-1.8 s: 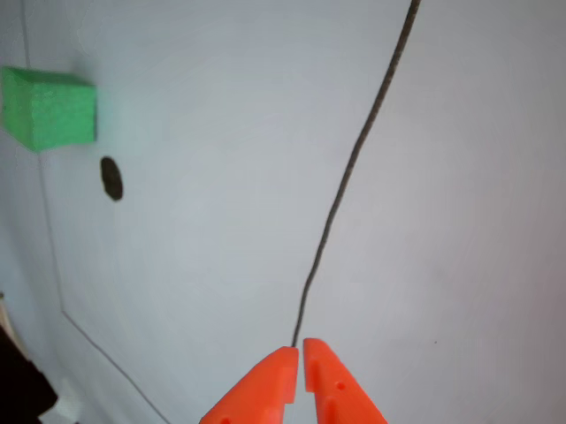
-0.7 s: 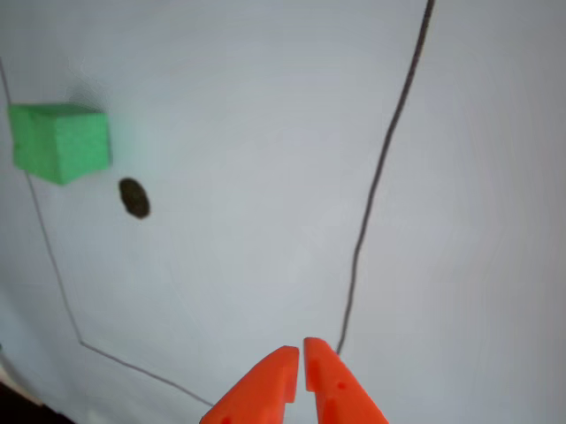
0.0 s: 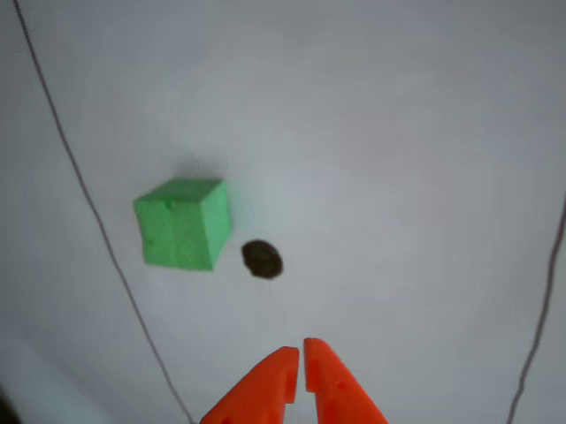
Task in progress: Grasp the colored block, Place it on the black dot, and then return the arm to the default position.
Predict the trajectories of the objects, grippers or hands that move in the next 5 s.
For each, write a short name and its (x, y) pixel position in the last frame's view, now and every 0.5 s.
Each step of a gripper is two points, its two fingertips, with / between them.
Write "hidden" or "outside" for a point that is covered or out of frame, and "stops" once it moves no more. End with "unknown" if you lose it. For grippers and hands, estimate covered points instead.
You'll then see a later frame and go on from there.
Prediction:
green block: (185, 223) (247, 231) (290, 259) (285, 285) (250, 294) (198, 318) (171, 348) (189, 362) (236, 361) (259, 360) (259, 360)
orange gripper: (293, 349)/(311, 340) (293, 349)/(311, 340) (292, 349)/(311, 340) (240, 344)/(310, 341) (145, 344)/(310, 341) (57, 359)/(310, 341) (39, 364)/(310, 341) (88, 353)/(310, 341) (168, 343)/(311, 341) (201, 339)/(311, 341) (202, 339)/(311, 341)

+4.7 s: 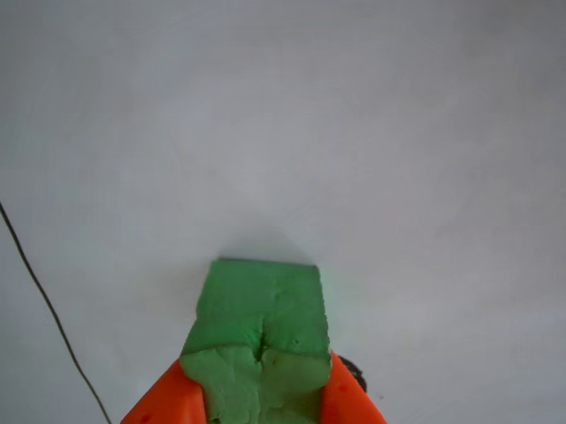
green block: (259, 360) (259, 360) (259, 360) (259, 360) (259, 360) (259, 360) (260, 359) (233, 360) (199, 377) (223, 267) (232, 172)
orange gripper: (202, 339)/(311, 341) (202, 339)/(311, 341) (203, 339)/(311, 341) (203, 339)/(311, 341) (203, 339)/(311, 341) (203, 339)/(311, 341) (203, 339)/(311, 341) (159, 343)/(311, 341) (72, 356)/(310, 341) (48, 359)/(312, 340) (243, 351)/(311, 340)

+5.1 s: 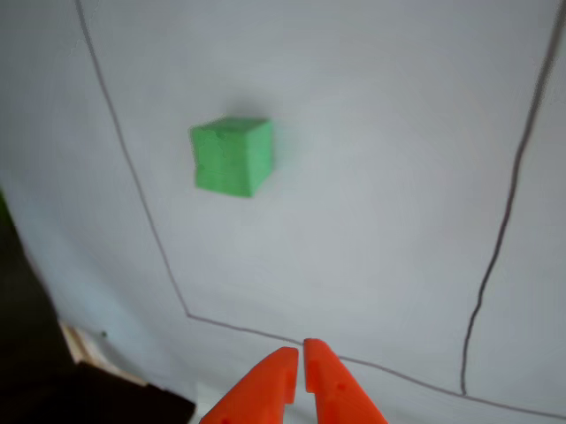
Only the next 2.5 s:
green block: (232, 155) (182, 167) (125, 157) (163, 174) (109, 158) (66, 146)

